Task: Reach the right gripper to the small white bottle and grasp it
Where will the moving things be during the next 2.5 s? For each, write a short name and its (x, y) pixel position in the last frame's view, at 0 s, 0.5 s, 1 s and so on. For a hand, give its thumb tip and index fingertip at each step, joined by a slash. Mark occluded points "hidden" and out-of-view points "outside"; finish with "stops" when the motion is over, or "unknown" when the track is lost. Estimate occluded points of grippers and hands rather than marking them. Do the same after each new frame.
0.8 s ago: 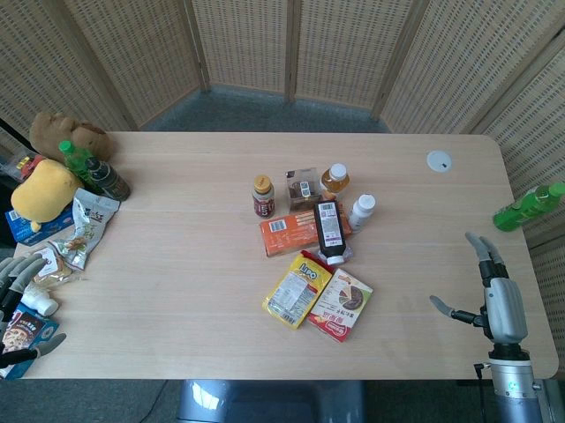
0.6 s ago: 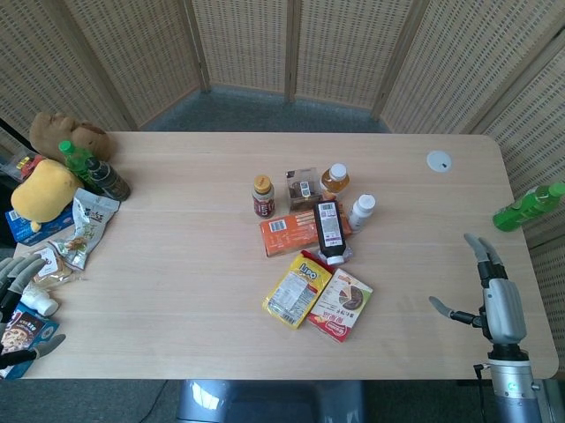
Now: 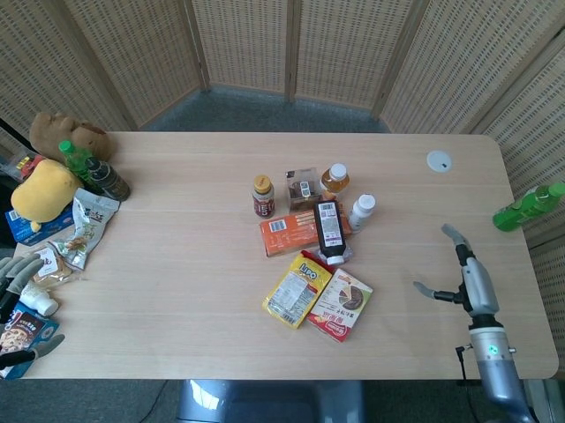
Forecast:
left robot hand: (64, 336)/(43, 261) (66, 333)/(47, 259) (72, 329)/(54, 256) (69, 325)/(49, 253) stops
right robot hand: (414, 283)/(442, 227) (389, 250)/(413, 204) (368, 230)/(392, 189) (356, 225)/(383, 183) (355, 222)/(369, 200) (353, 212)/(366, 191)

